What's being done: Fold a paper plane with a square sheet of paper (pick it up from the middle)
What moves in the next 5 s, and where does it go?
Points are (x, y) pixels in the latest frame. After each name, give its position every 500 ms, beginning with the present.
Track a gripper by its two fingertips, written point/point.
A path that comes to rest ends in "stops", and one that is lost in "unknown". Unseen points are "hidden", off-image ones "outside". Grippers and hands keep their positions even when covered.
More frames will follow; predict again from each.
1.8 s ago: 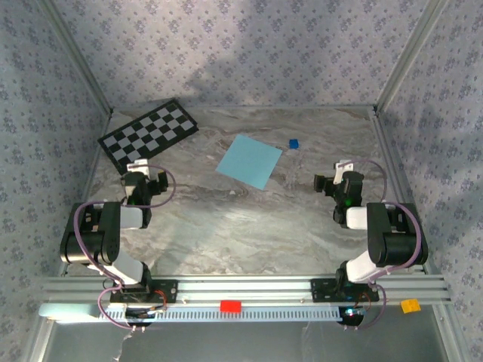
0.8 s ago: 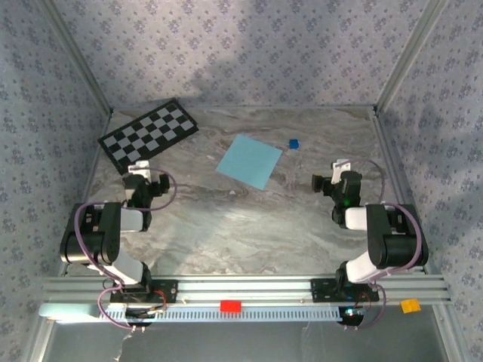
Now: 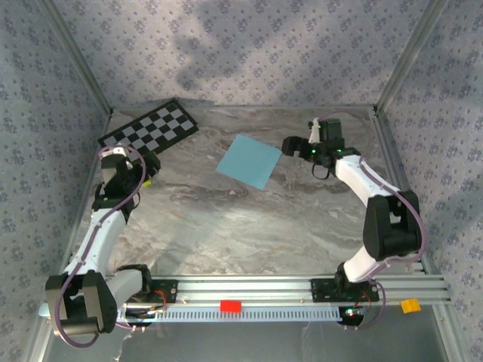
light blue paper sheet: (249, 161) (249, 161) (249, 162) (245, 178) (226, 206) (222, 213) stops
robot's left gripper: (129, 170)/(152, 157) (156, 186)/(176, 174) (160, 190)/(180, 179) (162, 193)/(182, 182) (166, 196)/(186, 185) (186, 201)/(208, 195) (208, 205)/(232, 206) (210, 207)/(234, 209) (209, 209)/(234, 210) (211, 205)/(236, 206) (211, 210)/(235, 210)
robot's right gripper: (285, 146)/(307, 152) (248, 146)/(269, 154) (241, 155)/(262, 163) (240, 179)/(261, 181) (221, 213)/(241, 211) (238, 192)/(261, 187) (272, 191)/(295, 196) (268, 194)/(291, 199) (266, 198)/(289, 202) stops

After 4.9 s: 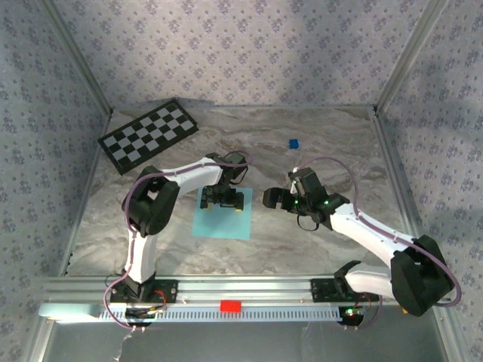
light blue paper sheet: (223, 213) (223, 212) (228, 207) (233, 201) (231, 204) (248, 195) (247, 207) (241, 209) (237, 211) (233, 212) (231, 213)
robot's left gripper: (211, 209)/(235, 210) (213, 209)/(234, 210) (221, 202)/(234, 202) (224, 196)/(236, 196) (228, 200)/(238, 198) (239, 194)/(247, 192) (237, 205)/(244, 201) (231, 210)/(238, 206) (224, 208)/(235, 204) (218, 210)/(229, 207) (217, 211)/(227, 209)
robot's right gripper: (266, 198)/(289, 203) (267, 198)/(290, 203) (277, 186)/(301, 192) (295, 176)/(319, 185) (294, 180)/(317, 189) (293, 181)/(315, 191) (277, 182)/(297, 192) (268, 190)/(286, 200) (260, 194)/(278, 203) (256, 197)/(274, 204) (253, 198)/(270, 205)

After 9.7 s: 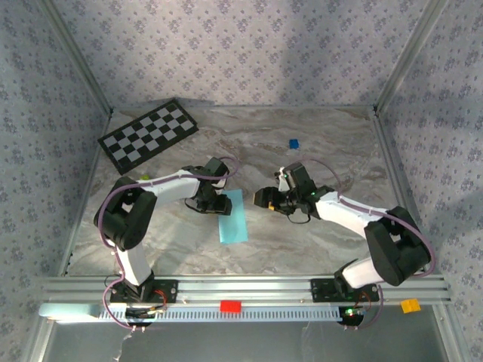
robot's left gripper: (216, 213)/(227, 214) (216, 213)/(227, 214) (216, 213)/(227, 214) (216, 213)/(227, 214) (216, 213)/(227, 214) (219, 198)/(232, 196) (236, 205)/(238, 204) (229, 216)/(231, 216) (231, 209)/(232, 208) (232, 225)/(232, 225) (237, 217)/(237, 217)
robot's right gripper: (255, 201)/(268, 206) (252, 206)/(258, 209) (246, 209)/(247, 209) (238, 212)/(238, 212) (239, 215)/(239, 215) (245, 214)/(245, 214) stops

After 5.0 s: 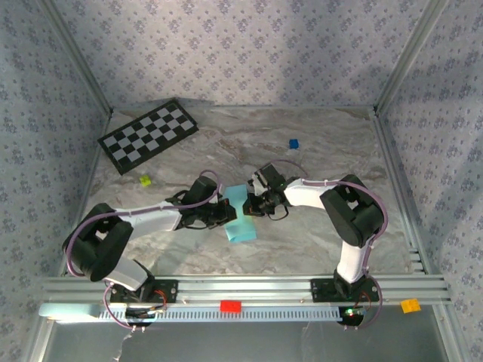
robot's left gripper: (237, 217)/(237, 217) (230, 232)/(230, 232) (235, 228)/(235, 228) (230, 240)/(231, 240) (227, 239)/(228, 239) (232, 220)/(232, 220) (229, 224)/(229, 224) (229, 212)/(230, 211) (228, 210)/(229, 209) (228, 205)/(229, 204) (229, 197)/(230, 196)

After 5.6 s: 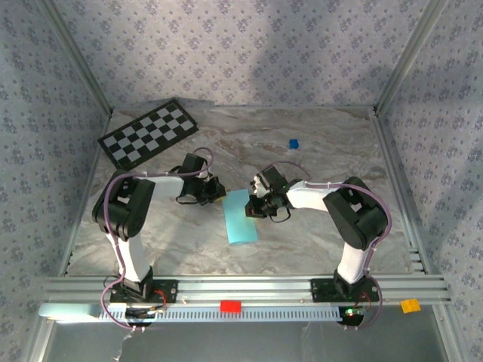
robot's left gripper: (224, 196)/(225, 195) (217, 188)/(217, 187) (228, 203)/(229, 203) (228, 206)/(229, 206) (232, 194)/(233, 194) (230, 198)/(231, 197) (221, 190)/(222, 189) (231, 193)/(233, 192) (231, 213)/(232, 212) (230, 210)/(233, 209) (232, 225)/(234, 224)

